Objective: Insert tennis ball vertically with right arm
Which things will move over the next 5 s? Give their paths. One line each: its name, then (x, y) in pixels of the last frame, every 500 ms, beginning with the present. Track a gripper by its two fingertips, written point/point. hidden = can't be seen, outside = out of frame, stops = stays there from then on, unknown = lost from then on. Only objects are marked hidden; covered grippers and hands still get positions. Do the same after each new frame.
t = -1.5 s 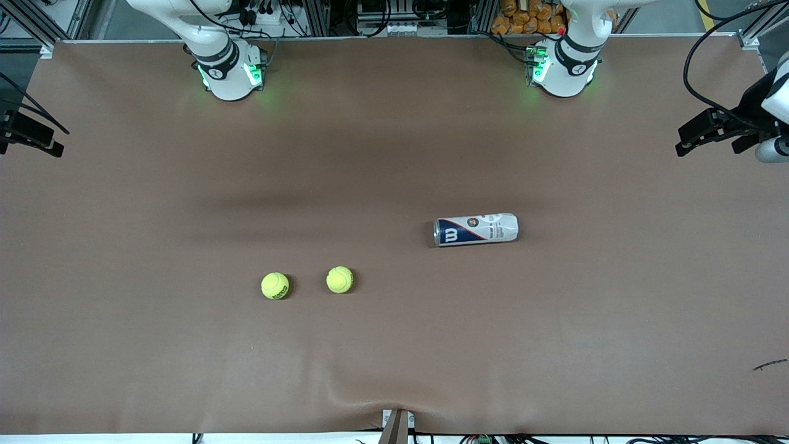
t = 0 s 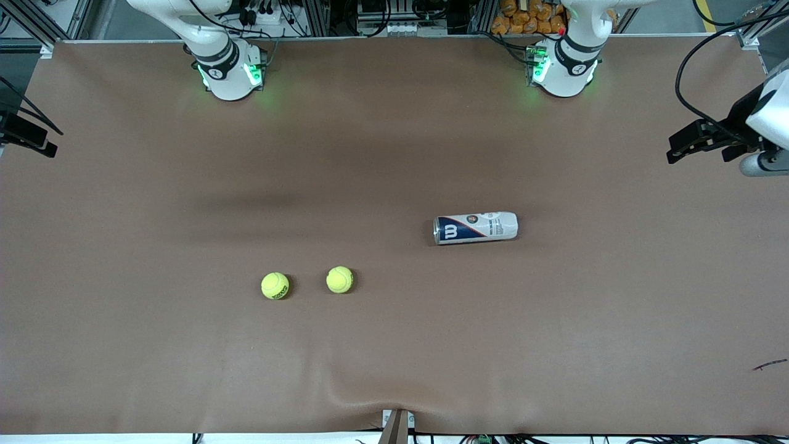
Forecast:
robot's left gripper: (670, 160)/(721, 157) (634, 161)/(682, 162) (578, 172)/(624, 180) (527, 181)/(567, 196) (491, 175)/(519, 198) (486, 179)/(505, 207) (483, 190)/(493, 221) (484, 198)/(490, 229) (481, 202)/(486, 233) (480, 205)/(485, 236) (479, 209)/(483, 239)
robot's right gripper: (1, 148)/(53, 152) (0, 148)/(53, 152) (0, 148)/(53, 152) (1, 149)/(53, 152) (1, 149)/(53, 153) (2, 149)/(54, 153) (5, 151)/(57, 154) (9, 154)/(61, 158) (29, 164)/(79, 167) (37, 178)/(87, 179) (52, 188)/(99, 189)

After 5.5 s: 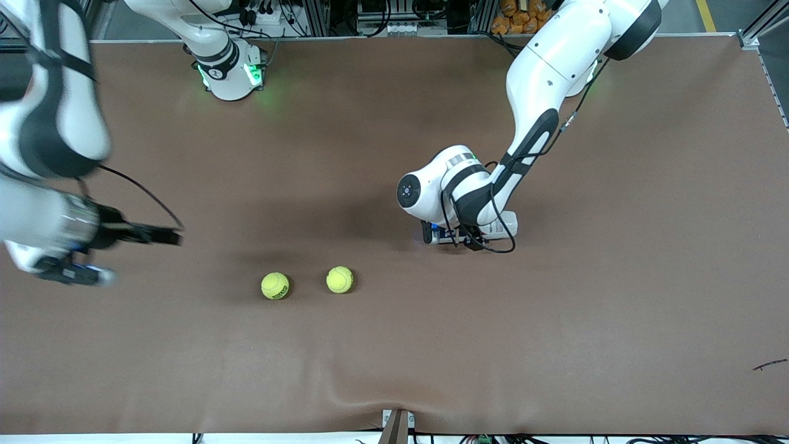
white and blue tennis ball can: (476, 228) (476, 229) (476, 229) (476, 236) (471, 243) (438, 250) (406, 258) (376, 262) (356, 253) (357, 250) (363, 251)
yellow tennis ball: (339, 280) (339, 280) (339, 280) (339, 280) (336, 279) (313, 273) (290, 267) (269, 259) (257, 249) (317, 244) (346, 238)
robot's left gripper: (481, 211)/(485, 240) (483, 212)/(488, 242) (484, 213)/(488, 240) (484, 216)/(488, 239) (479, 230)/(487, 254) (470, 246)/(484, 272) (434, 263)/(451, 290) (369, 263)/(384, 290) (349, 254)/(363, 278) stops
robot's right gripper: (142, 237)/(179, 241) (237, 264)/(271, 274) (290, 280)/(323, 283) (317, 283)/(351, 279) (323, 287)/(354, 283) (311, 300)/(334, 298) (266, 282)/(289, 284) (263, 269)/(281, 276) (253, 254)/(268, 265) (311, 251)/(331, 261) (334, 243)/(354, 253)

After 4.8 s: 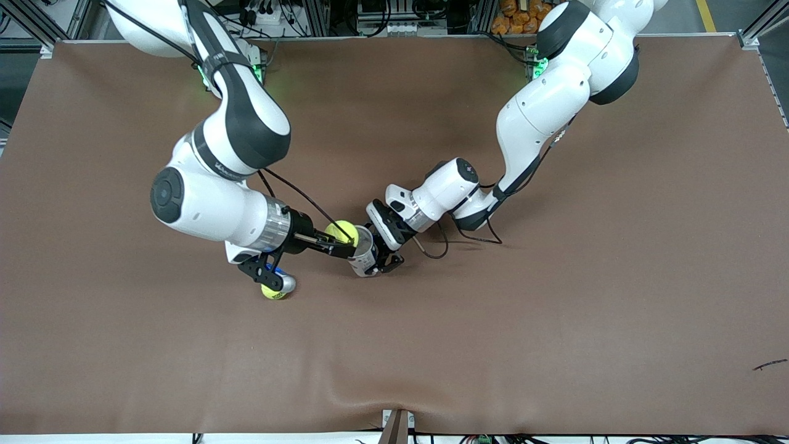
yellow tennis ball: (341, 237) (352, 239) (361, 250) (362, 253) (363, 255) (364, 258) (364, 258) (364, 258) (364, 258) (364, 258) hidden
yellow tennis ball: (275, 286) (275, 286) (275, 286) (275, 286) (275, 286) (275, 286) (274, 287) (273, 281) (320, 248) (359, 226) (361, 240)
robot's right gripper: (332, 242)/(352, 252) (341, 244)/(362, 253) (333, 242)/(363, 256) (255, 277)/(286, 290) (245, 286)/(279, 289) (254, 284)/(287, 286) (262, 285)/(285, 286) (258, 279)/(281, 284) (310, 241)/(331, 252) (348, 220)/(369, 233) (346, 234)/(369, 248)

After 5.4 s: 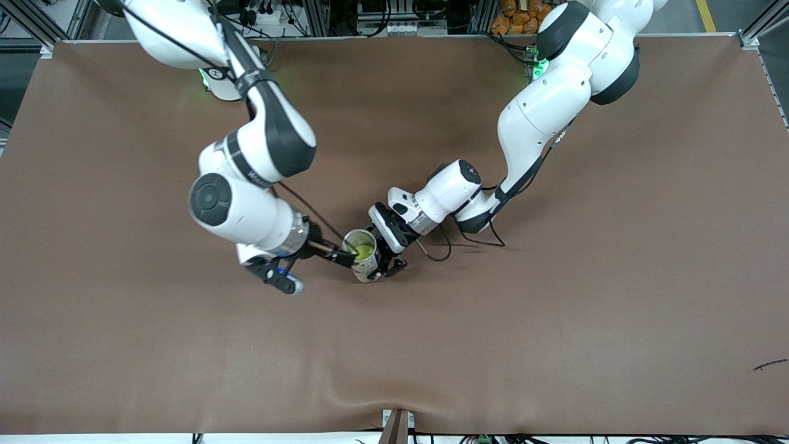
robot's left gripper: (354, 255)/(368, 277) (354, 252)/(370, 279) (356, 251)/(373, 279) (367, 248)/(383, 275) (386, 246)/(403, 272) (427, 280)/(452, 304) (499, 330)/(531, 347) (542, 341)/(576, 353) (574, 316)/(613, 323) (617, 272)/(664, 277) (643, 237)/(694, 239)
robot's right gripper: (318, 245)/(350, 261) (199, 259)/(236, 259) (103, 210)/(144, 207) (45, 169)/(92, 167) (32, 158)/(81, 157) (31, 147)/(80, 149) (22, 146)/(73, 148) (19, 148)/(70, 150) (23, 153)/(73, 155) (22, 155)/(72, 158) (18, 158)/(69, 160)

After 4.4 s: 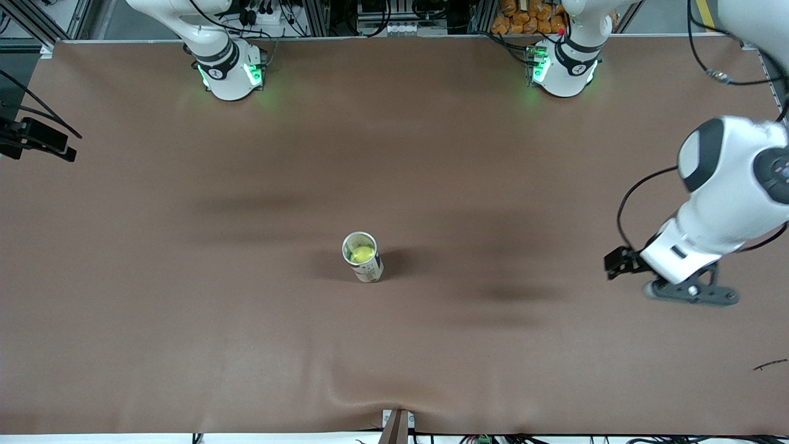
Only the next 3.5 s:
robot's left gripper: (611, 277)/(656, 282) (641, 241)/(692, 243) (665, 219)/(719, 218) (669, 190)/(724, 188) (672, 177)/(727, 174) (659, 151)/(711, 150) (681, 134)/(733, 131) (677, 132)/(730, 130)

